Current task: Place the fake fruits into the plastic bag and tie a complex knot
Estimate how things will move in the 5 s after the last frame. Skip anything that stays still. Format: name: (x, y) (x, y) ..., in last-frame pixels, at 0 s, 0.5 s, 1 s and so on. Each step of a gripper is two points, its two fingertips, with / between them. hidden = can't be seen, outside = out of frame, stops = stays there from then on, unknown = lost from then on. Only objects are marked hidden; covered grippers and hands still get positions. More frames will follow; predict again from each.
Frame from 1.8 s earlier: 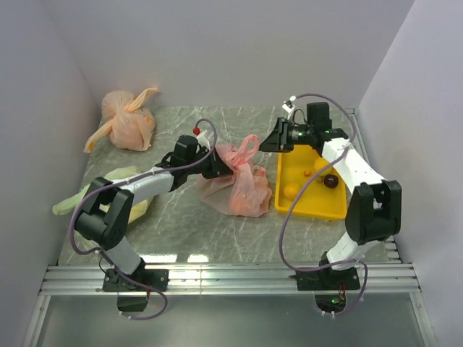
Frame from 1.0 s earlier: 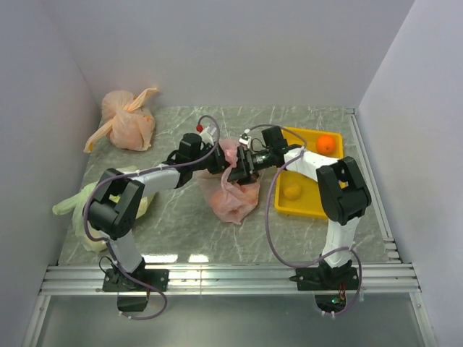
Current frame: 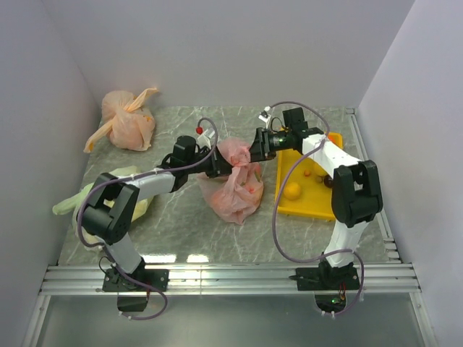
robot's left gripper: (237, 171)/(237, 171) (241, 167)/(241, 167) (242, 167)/(242, 167) (244, 170)/(244, 170) (243, 170)/(243, 170) (241, 163)/(241, 163) (240, 162)/(240, 162) (240, 163)/(240, 163) (241, 163)/(241, 163) (241, 164)/(241, 164) (244, 161)/(244, 161)
robot's right gripper: (242, 160)/(246, 161) (237, 180)/(238, 180) (249, 164)/(253, 165) (228, 173)/(235, 175) (220, 171)/(225, 175) (218, 175)/(224, 178) (235, 170)/(241, 169) (241, 157)/(243, 158) (236, 159)/(241, 160) (236, 165)/(242, 165) (228, 166)/(233, 167)

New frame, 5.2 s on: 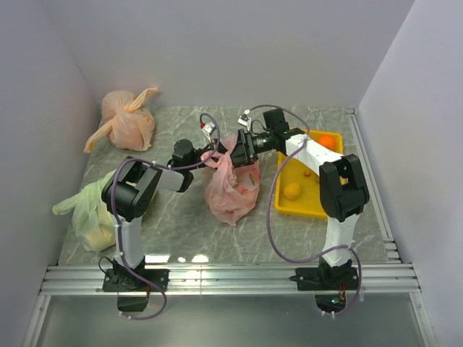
robot's left gripper: (246, 162)/(246, 162) (247, 171)/(247, 171) (247, 172)/(247, 172) (248, 173)/(248, 173) (245, 172)/(245, 172) (245, 170)/(245, 170) (245, 170)/(245, 170) (216, 172)/(218, 173) (192, 159)/(202, 163) (203, 172)/(219, 172) (205, 169)/(219, 168)
robot's right gripper: (224, 165)/(228, 167) (232, 171)/(238, 172) (247, 172)/(250, 174) (247, 168)/(247, 168) (248, 169)/(248, 169) (246, 168)/(248, 169) (243, 170)/(243, 170) (245, 171)/(245, 171) (246, 171)/(246, 171) (244, 170)/(244, 170) (244, 167)/(244, 167)

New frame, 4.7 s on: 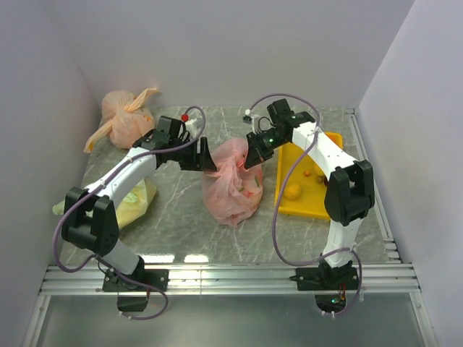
pink plastic bag of fruit: (232, 183) (232, 183) (232, 183) (225, 178) (225, 176) (222, 165) (219, 167) (217, 166) (213, 170) stops
robot's left gripper: (204, 169)/(216, 169) (210, 170)/(220, 168) (210, 176)/(210, 176) (179, 162)/(179, 162) (171, 160)/(171, 160) (167, 166)/(167, 166) (162, 154)/(162, 154) (161, 153)/(161, 153) (157, 154)/(158, 154) (149, 136)/(171, 138) (172, 147)/(194, 151)
robot's right gripper: (245, 168)/(245, 168) (244, 167)/(244, 167) (249, 167)/(249, 167) (270, 168)/(270, 168) (280, 163)/(280, 163) (278, 170)/(278, 170) (275, 157)/(275, 157) (273, 154)/(273, 154) (269, 160)/(269, 159) (266, 158)/(278, 149) (269, 150)/(285, 147)

